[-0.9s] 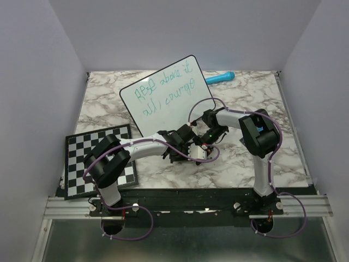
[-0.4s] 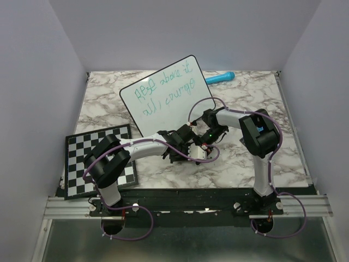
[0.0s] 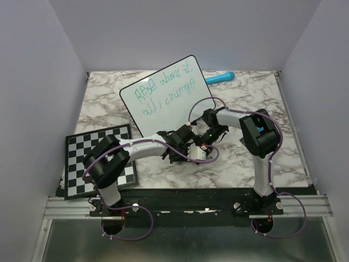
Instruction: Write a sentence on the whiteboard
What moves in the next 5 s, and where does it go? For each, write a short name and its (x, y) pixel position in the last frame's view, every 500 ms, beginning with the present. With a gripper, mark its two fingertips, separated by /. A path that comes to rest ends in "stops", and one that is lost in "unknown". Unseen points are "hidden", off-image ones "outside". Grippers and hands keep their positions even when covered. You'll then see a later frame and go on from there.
robot's left gripper: (179, 160)/(179, 160) (179, 160)/(179, 160) (179, 160)/(179, 160) (179, 160)/(179, 160) (180, 160)/(180, 160) (183, 160)/(183, 160) (185, 159)/(185, 159) (185, 160)/(185, 160) (185, 159)/(185, 160) (190, 152)/(190, 157) (178, 148)/(180, 166)

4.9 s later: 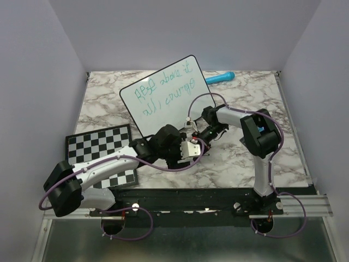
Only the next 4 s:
green-capped marker: (195, 154) hidden hidden (201, 154) (203, 152) (208, 150) (213, 147) (216, 148) (219, 149)
robot's left gripper: (181, 146)/(183, 164) (180, 149)/(182, 165) (184, 157)/(184, 157) (188, 157)/(188, 157) (190, 159)/(190, 159) (193, 155)/(193, 157) (183, 128)/(192, 147) (141, 124)/(159, 132) (127, 121)/(146, 123)
robot's right gripper: (194, 160)/(194, 160) (194, 161)/(194, 161) (194, 161)/(194, 161) (197, 160)/(197, 160) (199, 161)/(199, 160) (202, 158)/(202, 158) (212, 152)/(212, 152) (222, 149)/(228, 143) (250, 110)/(270, 101)

